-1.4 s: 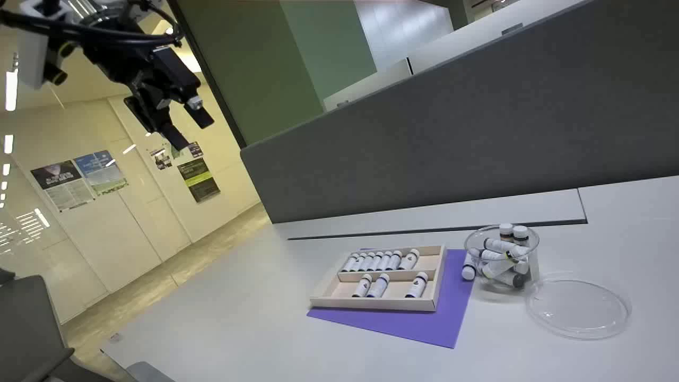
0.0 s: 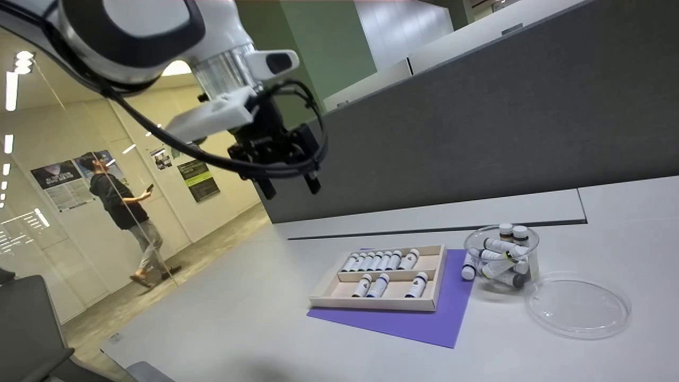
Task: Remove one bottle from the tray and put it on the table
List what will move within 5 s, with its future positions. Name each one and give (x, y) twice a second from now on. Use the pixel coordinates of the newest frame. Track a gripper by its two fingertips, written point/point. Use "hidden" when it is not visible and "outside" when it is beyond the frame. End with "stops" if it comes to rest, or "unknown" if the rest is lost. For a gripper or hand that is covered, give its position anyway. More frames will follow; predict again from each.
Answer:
small bottle with white label: (362, 286) (362, 286) (362, 286) (362, 286) (362, 286) (362, 286) (362, 286) (355, 287) (350, 287) (384, 267) (431, 240)
black two-finger gripper: (269, 197)/(315, 192) (293, 236)/(340, 236) (308, 245)/(354, 246) (320, 238)/(363, 240) (324, 258)/(365, 260) (328, 276)/(367, 279) (330, 284)/(369, 287) (337, 290)/(361, 293) (341, 289)/(356, 292) (376, 269)/(391, 271) (423, 242)/(439, 244)

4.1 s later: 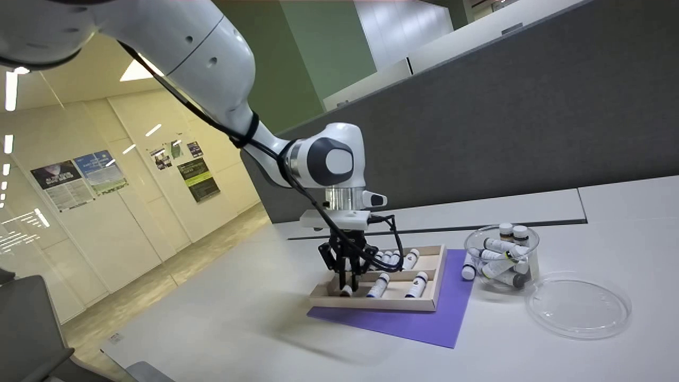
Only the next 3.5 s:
small bottle with white label: (349, 286) (396, 260) (444, 233) (491, 210) (532, 245) (554, 263) (560, 274) (559, 294)
black two-finger gripper: (342, 289)/(355, 291) (388, 262)/(404, 264) (435, 234)/(452, 237) (481, 211)/(501, 214) (524, 244)/(545, 249) (543, 261)/(565, 269) (550, 271)/(572, 281) (538, 272)/(570, 292)

